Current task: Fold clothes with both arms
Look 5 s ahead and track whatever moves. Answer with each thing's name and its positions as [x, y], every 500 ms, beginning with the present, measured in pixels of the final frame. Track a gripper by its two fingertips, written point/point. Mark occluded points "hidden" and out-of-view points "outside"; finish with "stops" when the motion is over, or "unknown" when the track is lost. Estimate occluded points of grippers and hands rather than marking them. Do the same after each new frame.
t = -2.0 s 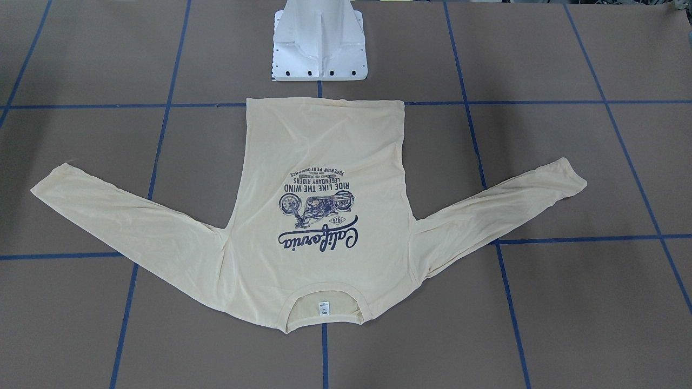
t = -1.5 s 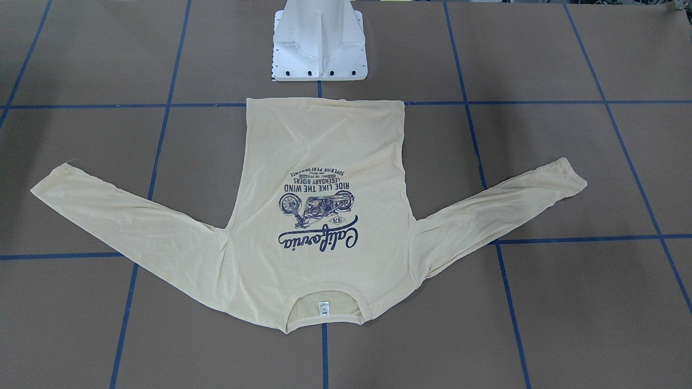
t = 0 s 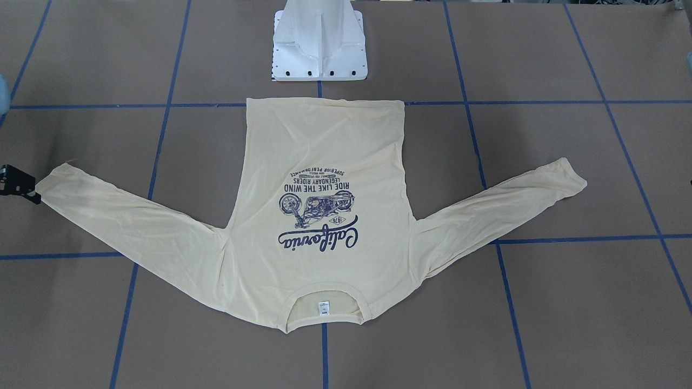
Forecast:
cream long-sleeve printed shirt: [316, 219] [316, 219] [316, 219] [316, 219] [316, 219] [316, 219] [318, 220] [322, 220] [329, 221] [337, 221] [345, 220]
robot's left gripper: outside outside/[691, 187] outside/[684, 184] outside/[684, 184] outside/[683, 184] outside/[681, 183] outside/[678, 182] outside/[678, 182] outside/[679, 183] stops
robot's right gripper: [35, 202]/outside [56, 181]/[18, 192] [63, 181]/[27, 192] [64, 183]/[29, 192] [62, 182]/[30, 190] [48, 188]/[43, 190] [48, 184]/[48, 184] [95, 195]/[94, 195] [173, 212]/[172, 212] [289, 217]/[288, 217] [378, 233]/[378, 233]

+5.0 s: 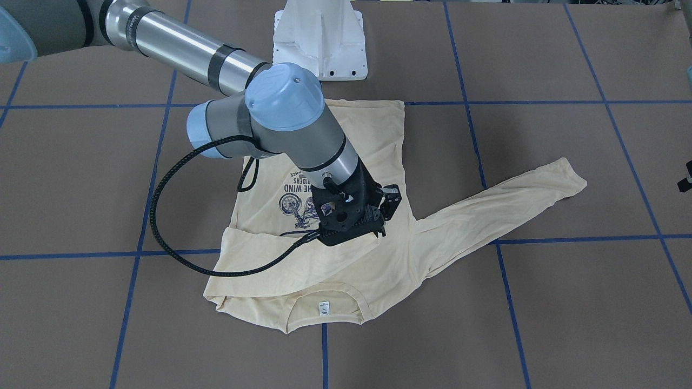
robot's left gripper: outside/[680, 189] outside/[680, 190] outside/[680, 190] outside/[680, 190] outside/[681, 192] outside/[656, 196] [626, 186]/[594, 187] [594, 182]/[563, 186] [590, 182]/[560, 186] [580, 184]/[563, 187] [572, 185]/[571, 185]
robot's right gripper: [380, 233]/[379, 233] [394, 238]/[394, 239] [397, 241]/[397, 242] [421, 236]/[397, 241] [420, 229]/[376, 232] [348, 207]/[303, 208] [249, 176]/[201, 180] [187, 152]/[137, 156] [185, 143]/[137, 147] [191, 138]/[144, 142] [191, 138]/[144, 142]

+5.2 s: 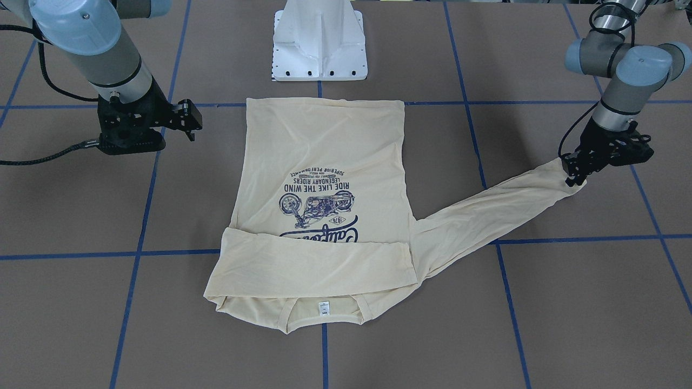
robot's left gripper: [573, 185]/[571, 185] [590, 177]/[566, 181] [591, 176]/[568, 180] [586, 178]/[571, 181] [585, 178]/[571, 181] [585, 178]/[571, 181] [578, 180]/[576, 180] [569, 177]/[569, 177] [537, 165]/[536, 165] [467, 176]/[467, 176] [355, 168]/[355, 168]
robot's right gripper: [191, 138]/[144, 142] [193, 137]/[147, 141] [199, 136]/[153, 140] [199, 136]/[153, 140] [199, 135]/[153, 139] [199, 135]/[153, 139] [199, 135]/[153, 140] [198, 136]/[152, 140] [193, 134]/[147, 137] [182, 132]/[136, 135] [175, 131]/[129, 133]

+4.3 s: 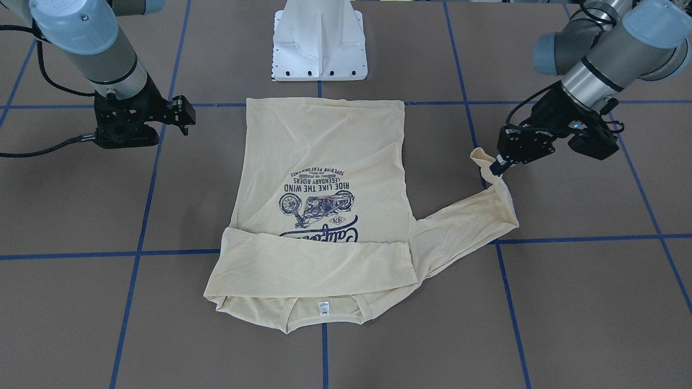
cream long-sleeve printed shirt: [338, 220] [333, 220] [328, 219] stops
robot's left gripper: [495, 173]/[495, 173] [392, 169]/[392, 169] [308, 187]/[308, 187] [289, 213]/[288, 213] [273, 225]/[273, 225] [258, 217]/[250, 215] [281, 218]/[247, 212] [352, 213]/[321, 210] [399, 185]/[366, 181] [436, 158]/[403, 153] [439, 156]/[407, 151]
robot's right gripper: [185, 132]/[139, 135] [176, 131]/[130, 133] [174, 131]/[128, 134] [174, 133]/[129, 135] [178, 138]/[132, 140] [182, 143]/[137, 146] [189, 142]/[145, 147] [230, 134]/[189, 140] [263, 119]/[226, 126] [271, 111]/[237, 116] [276, 104]/[242, 108]

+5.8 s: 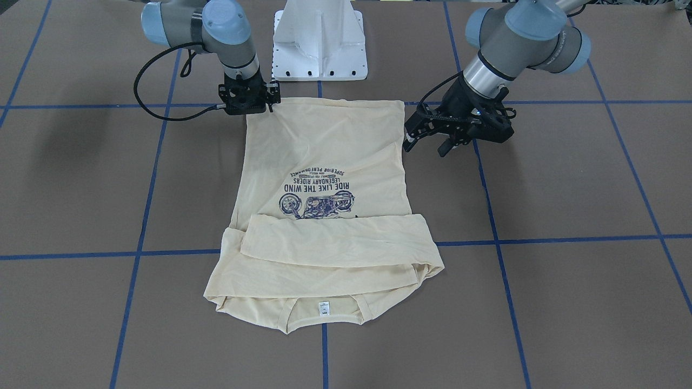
robot's left gripper: [438, 155]/[405, 150] [437, 155]/[405, 150] [437, 155]/[404, 150] [437, 155]/[404, 150] [437, 155]/[404, 150] [445, 150]/[414, 147] [446, 129]/[416, 128] [423, 108]/[393, 111] [413, 104]/[386, 107] [410, 107]/[389, 110] [408, 107]/[390, 109]
robot's right gripper: [269, 111]/[243, 113] [265, 112]/[244, 113] [264, 111]/[244, 113] [260, 111]/[248, 112] [255, 110]/[254, 110] [258, 106]/[257, 106] [263, 102]/[263, 102] stops

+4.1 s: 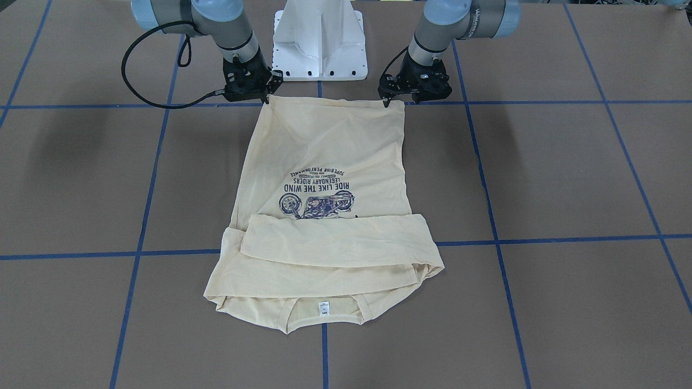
cream long-sleeve printed shirt: [324, 218] [324, 218] [324, 218] [324, 217] [324, 214] [326, 198] [328, 178] [329, 193] [330, 204] [331, 214] [332, 223]
robot's left gripper: [413, 105]/[386, 108] [409, 107]/[390, 110] [407, 107]/[391, 109] [398, 108]/[398, 108] [398, 96]/[397, 96] [392, 74]/[392, 74] [383, 52]/[382, 52] [387, 73]/[386, 73] [418, 128]/[417, 128] [426, 191]/[425, 191] [421, 233]/[420, 233]
robot's right gripper: [266, 102]/[266, 102] [267, 102]/[266, 102] [266, 102]/[266, 102] [266, 102]/[266, 102] [263, 99]/[263, 99] [241, 89]/[241, 89] [231, 76]/[231, 76] [231, 106]/[231, 106] [220, 162]/[219, 162] [233, 235]/[233, 235] [244, 270]/[244, 270]

